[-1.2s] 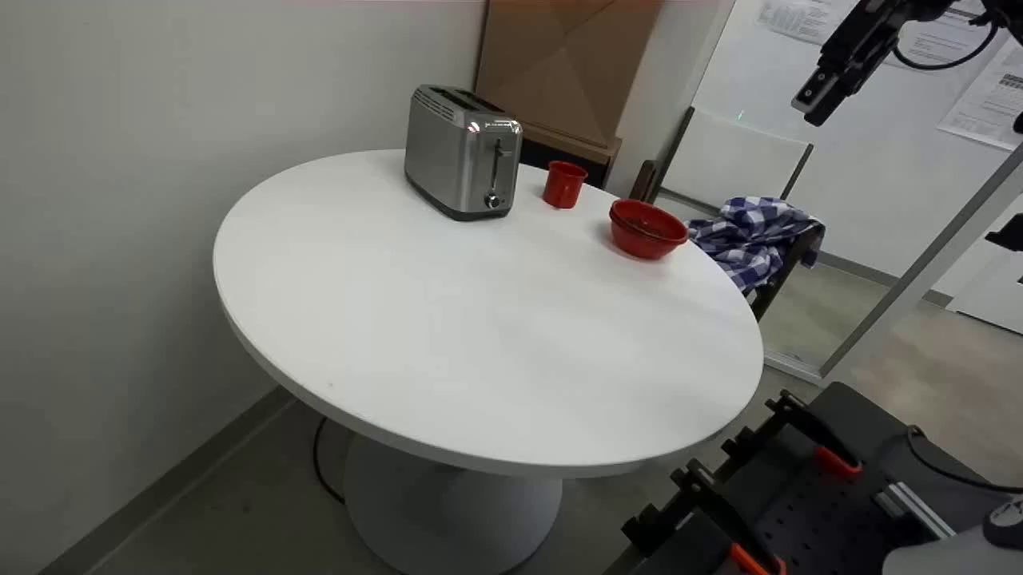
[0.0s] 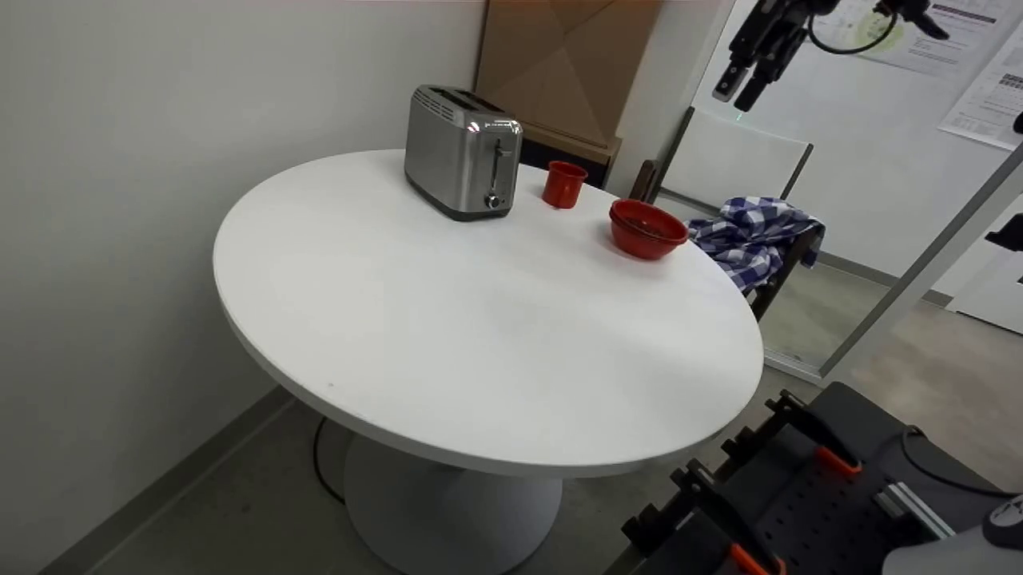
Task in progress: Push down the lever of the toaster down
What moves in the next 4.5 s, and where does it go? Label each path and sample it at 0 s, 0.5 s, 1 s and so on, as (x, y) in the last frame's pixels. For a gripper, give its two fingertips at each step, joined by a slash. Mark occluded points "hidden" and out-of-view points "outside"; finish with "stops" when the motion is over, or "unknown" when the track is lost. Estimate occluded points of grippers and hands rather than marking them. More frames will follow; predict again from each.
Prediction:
black toaster lever: (504, 152) (504, 152) (504, 152) (504, 152) (504, 152) (503, 154) (500, 168) (497, 181) stops
gripper: (738, 110)/(718, 102) (649, 89)/(621, 92) (586, 96)/(572, 99) (544, 112)/(543, 112) (528, 125)/(527, 125) (513, 143)/(513, 143) (505, 151)/(504, 151) (501, 179)/(501, 179) (501, 182)/(500, 182) (521, 167)/(501, 168)

